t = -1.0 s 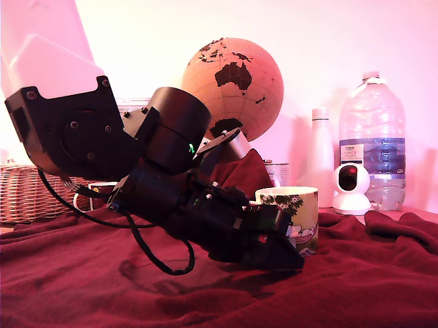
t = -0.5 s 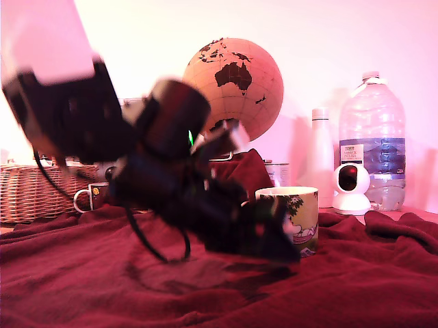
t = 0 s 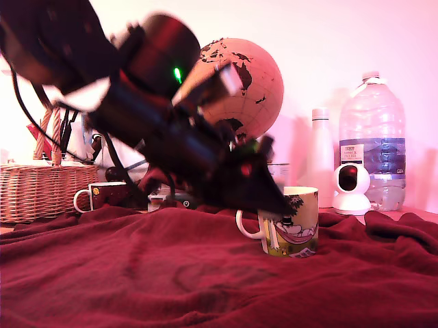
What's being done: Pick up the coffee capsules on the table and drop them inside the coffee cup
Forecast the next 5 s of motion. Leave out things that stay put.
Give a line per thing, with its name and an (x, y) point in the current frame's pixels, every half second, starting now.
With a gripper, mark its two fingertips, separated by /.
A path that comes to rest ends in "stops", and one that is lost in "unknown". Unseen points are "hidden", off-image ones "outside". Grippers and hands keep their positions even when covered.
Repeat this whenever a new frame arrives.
coffee capsule: (272, 209) (259, 167) (251, 155) (266, 131) (282, 150) (285, 171) (285, 193) (284, 193) hidden hidden hidden
gripper: (274, 216)/(289, 215) (261, 176)/(276, 174) (251, 163)/(264, 161) (273, 128)/(286, 124) (285, 160)/(298, 157) (286, 206)/(300, 205) (287, 203)/(301, 202) (285, 202)/(300, 201) (277, 197)/(309, 195) (287, 164)/(298, 162) (288, 135)/(288, 134)

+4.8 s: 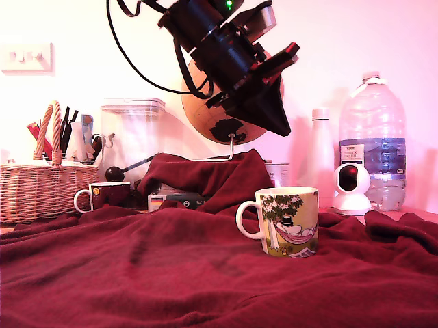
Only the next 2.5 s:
gripper: (290, 134)/(290, 134) (272, 138)/(272, 138) (201, 150)/(201, 150) (123, 168)/(123, 168) (46, 179)/(46, 179) outside

